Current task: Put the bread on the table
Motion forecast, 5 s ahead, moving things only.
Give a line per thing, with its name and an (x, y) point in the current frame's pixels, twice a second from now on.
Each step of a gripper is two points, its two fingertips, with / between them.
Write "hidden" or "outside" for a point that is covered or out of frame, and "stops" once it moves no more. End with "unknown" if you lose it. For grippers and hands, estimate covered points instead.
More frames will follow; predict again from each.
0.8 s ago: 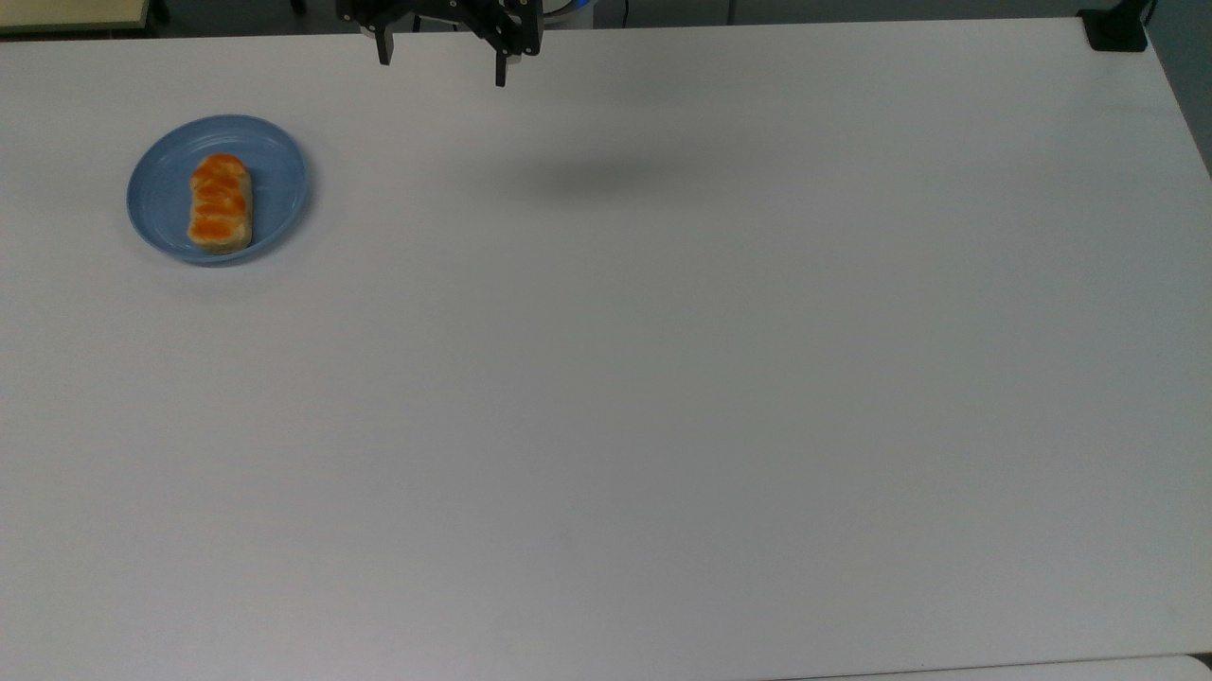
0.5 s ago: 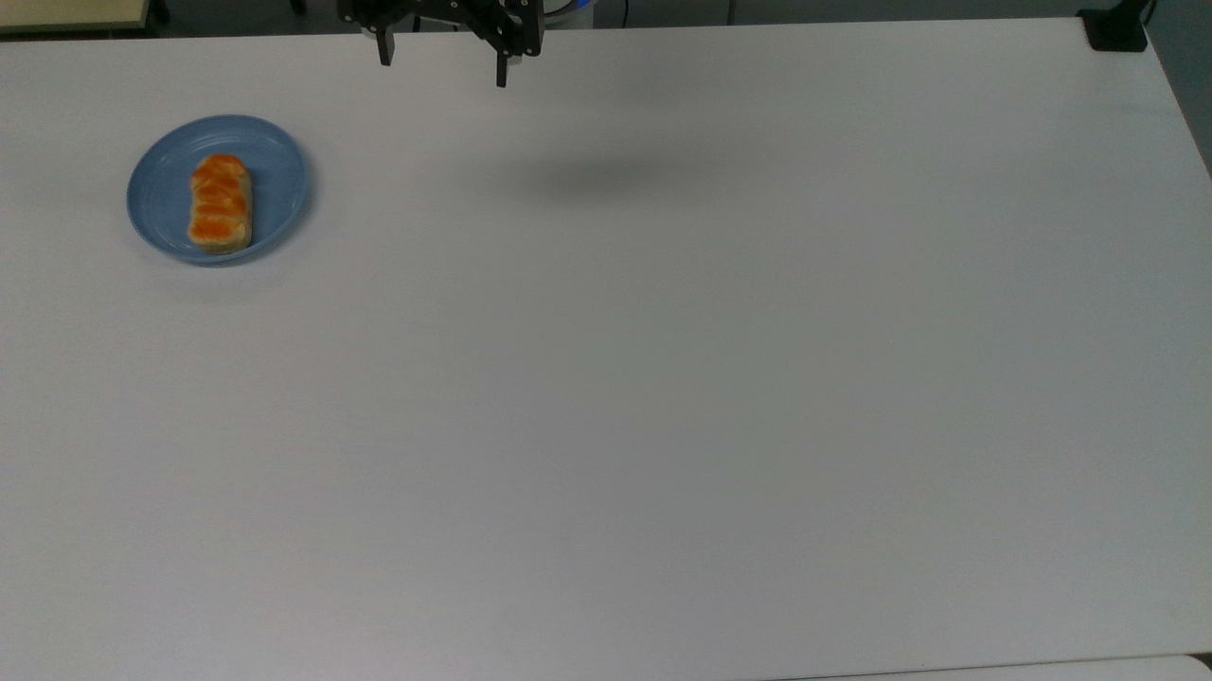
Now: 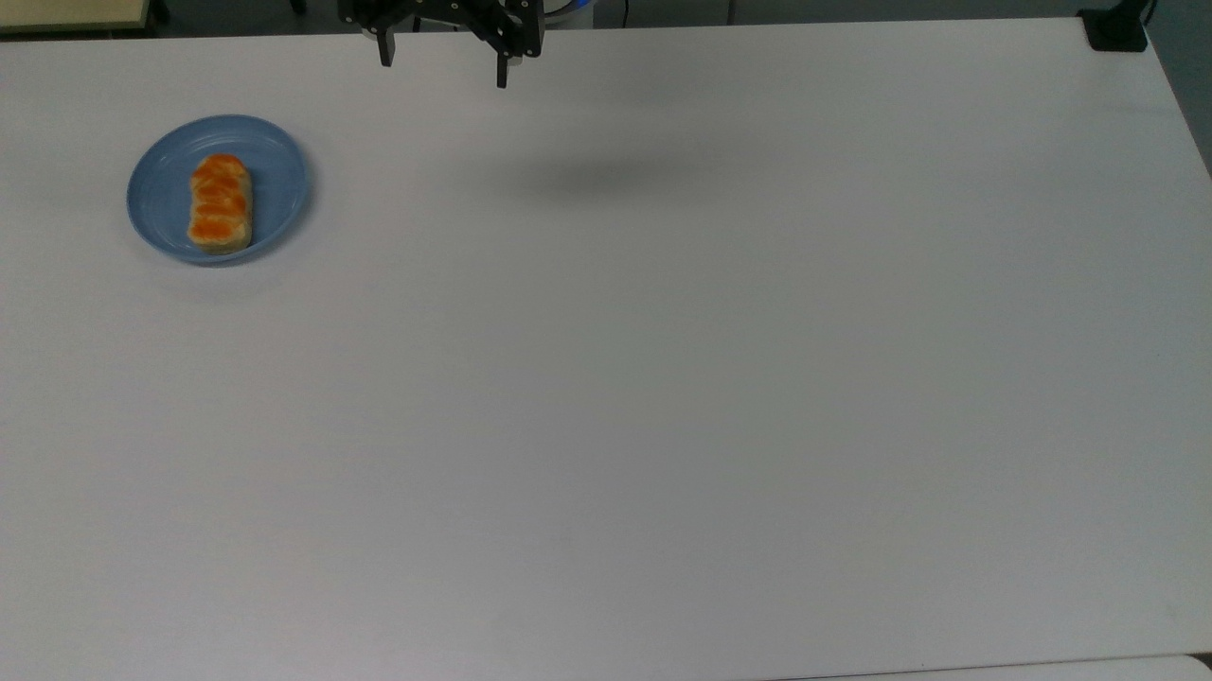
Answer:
golden bread loaf: (220, 204) (220, 204) (220, 204) (220, 204) (220, 204) (219, 205) (209, 209) (211, 256) (235, 340) (256, 385) (259, 386)
black two-finger gripper: (386, 66)/(502, 87) (299, 59)/(412, 78) (196, 93)/(297, 104) (160, 151)/(254, 156) (167, 193)/(252, 196) (180, 204)/(244, 208) (179, 204)/(234, 213) (183, 246)/(240, 261) (204, 326)/(267, 345) (214, 363)/(297, 384) (222, 369)/(320, 392)

